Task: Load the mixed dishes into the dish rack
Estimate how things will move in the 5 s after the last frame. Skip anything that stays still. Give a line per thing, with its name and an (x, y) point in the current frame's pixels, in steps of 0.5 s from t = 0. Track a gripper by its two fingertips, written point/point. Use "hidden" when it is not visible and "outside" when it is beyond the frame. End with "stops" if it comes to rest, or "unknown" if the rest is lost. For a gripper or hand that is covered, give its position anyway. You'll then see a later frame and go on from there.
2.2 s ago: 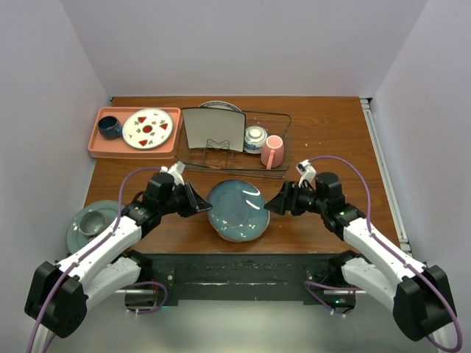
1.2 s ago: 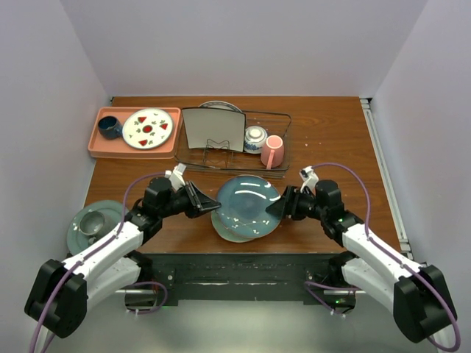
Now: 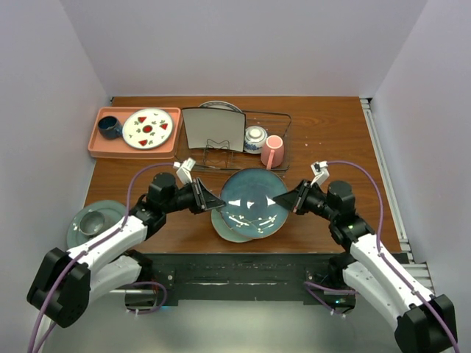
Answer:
dark teal plate: (254, 203) (255, 200) (252, 165) (221, 134) (222, 128) (215, 136) (219, 121) (216, 126) (214, 133) (213, 140) (213, 139)
robot's left gripper: (224, 203)/(225, 202) (221, 197)/(232, 195) (196, 186)/(216, 186) (172, 185)/(196, 183) (166, 184)/(192, 182) (170, 184)/(196, 182) stops
robot's right gripper: (273, 199)/(274, 199) (274, 193)/(275, 193) (275, 156)/(275, 156) (245, 117)/(246, 116) (235, 113)/(235, 112) (223, 121)/(223, 120) (226, 108)/(226, 106) (222, 112)/(223, 111) (221, 123)/(221, 121) (218, 126)/(218, 125) (216, 124)/(222, 113)

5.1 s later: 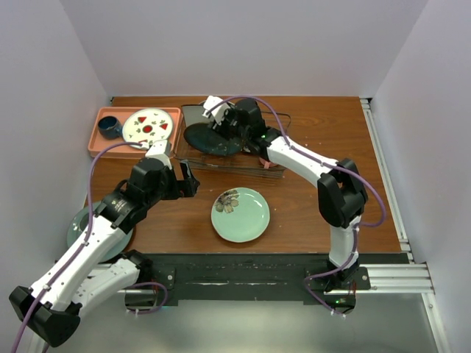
mint green flower plate: (240, 215) (240, 215) (240, 215) (240, 215) (240, 215) (240, 215) (240, 214) (242, 214) (245, 215) (248, 217) (251, 219)
robot's left gripper: (172, 184)/(198, 182) (173, 183)/(198, 182) (177, 185)/(201, 185) (185, 194)/(208, 194) (202, 207)/(215, 208) (214, 210)/(216, 210) (216, 212)/(217, 212) (211, 211)/(216, 211) (211, 213)/(218, 213) (219, 216)/(224, 217) (224, 213)/(226, 213)
robot's right gripper: (217, 125)/(224, 113) (222, 125)/(231, 111) (221, 114)/(235, 99) (234, 138)/(250, 126) (252, 179)/(266, 174) (263, 208)/(279, 207) (265, 216)/(272, 216) (271, 212)/(272, 212) (271, 215)/(272, 215) (275, 217)/(275, 218) (271, 217)/(279, 221)

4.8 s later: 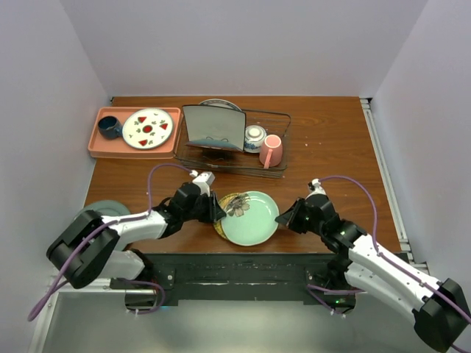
mint green flower plate: (249, 218) (252, 221) (254, 220) (251, 204) (240, 174) (228, 156) (224, 151) (222, 147) (220, 144) (218, 142) (215, 144)
robot's left gripper: (221, 213)/(225, 214) (226, 213)/(227, 213) (225, 214)/(227, 214) (212, 197)/(227, 200) (183, 177)/(208, 178) (170, 175)/(197, 176) (165, 176)/(193, 176) (166, 176)/(194, 176) (167, 178)/(195, 178) stops
robot's right gripper: (277, 220)/(277, 220) (267, 220)/(276, 224) (270, 218)/(271, 219) (268, 200)/(269, 200) (257, 158)/(258, 156) (238, 144)/(239, 141) (232, 144)/(233, 142) (229, 133)/(230, 131) (229, 129)/(229, 127) (225, 135)/(225, 133) (213, 137)/(214, 135)

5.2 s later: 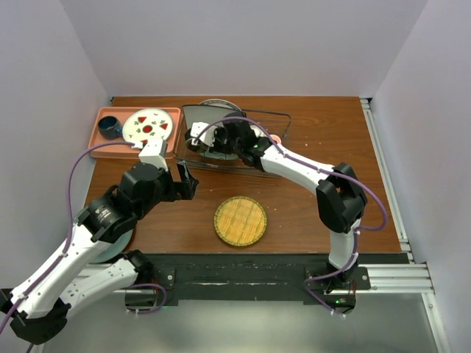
yellow woven plate: (240, 221) (240, 221) (240, 221) (240, 221) (240, 221) (240, 221) (240, 221) (241, 221) (243, 222) (241, 215) (243, 186)
robot's left gripper: (169, 180)/(197, 180) (170, 181)/(197, 182) (170, 181)/(197, 182) (173, 180)/(199, 182) (177, 191)/(203, 193) (191, 210)/(214, 212) (205, 220)/(219, 220) (215, 220)/(220, 220) (218, 220)/(222, 220) (209, 211)/(223, 213) (191, 167)/(209, 165)
robot's right gripper: (215, 138)/(216, 137) (211, 132)/(214, 123) (212, 138)/(218, 123) (224, 125)/(247, 104) (243, 162)/(267, 149) (264, 186)/(289, 183) (263, 220)/(282, 221) (258, 224)/(270, 226) (260, 222)/(263, 223) (261, 213)/(262, 213) (262, 181)/(263, 181)

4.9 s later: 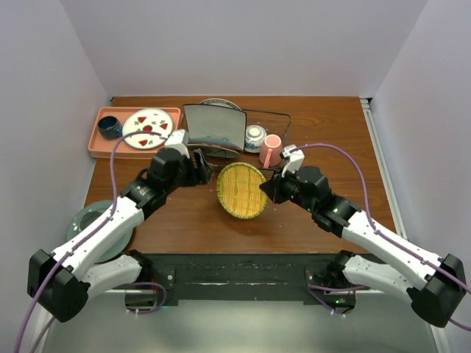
yellow woven plate: (242, 190) (247, 164) (248, 151) (238, 147) (226, 145) (218, 145) (214, 147) stops
robot's left gripper: (195, 171)/(212, 171) (195, 152)/(210, 150) (197, 139)/(212, 137) (196, 134)/(210, 131) (188, 139)/(203, 135) (175, 138)/(192, 133) (175, 138)/(192, 133) (175, 138)/(192, 133) (176, 138)/(193, 133) (176, 139)/(196, 134) (169, 141)/(193, 135)
robot's right gripper: (262, 185)/(262, 185) (268, 150)/(268, 149) (265, 143)/(265, 142) (250, 142)/(251, 141) (240, 137)/(240, 136) (229, 135)/(229, 135) (221, 138)/(222, 138) (216, 141)/(222, 129) (217, 142)/(223, 130) (217, 140)/(227, 123) (236, 137)/(260, 123)

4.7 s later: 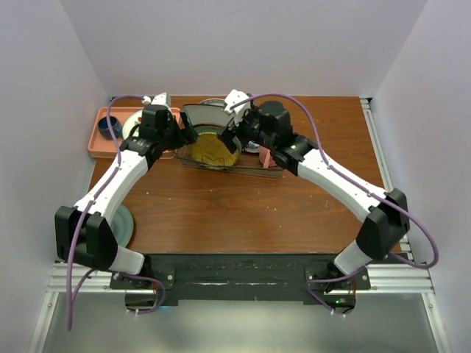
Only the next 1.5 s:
robot's left gripper: (174, 141)/(196, 135) (164, 148)/(189, 142) (147, 175)/(173, 170) (146, 177)/(171, 171)
robot's right gripper: (219, 136)/(236, 114) (254, 147)/(281, 139) (290, 169)/(317, 171) (297, 171)/(325, 175)

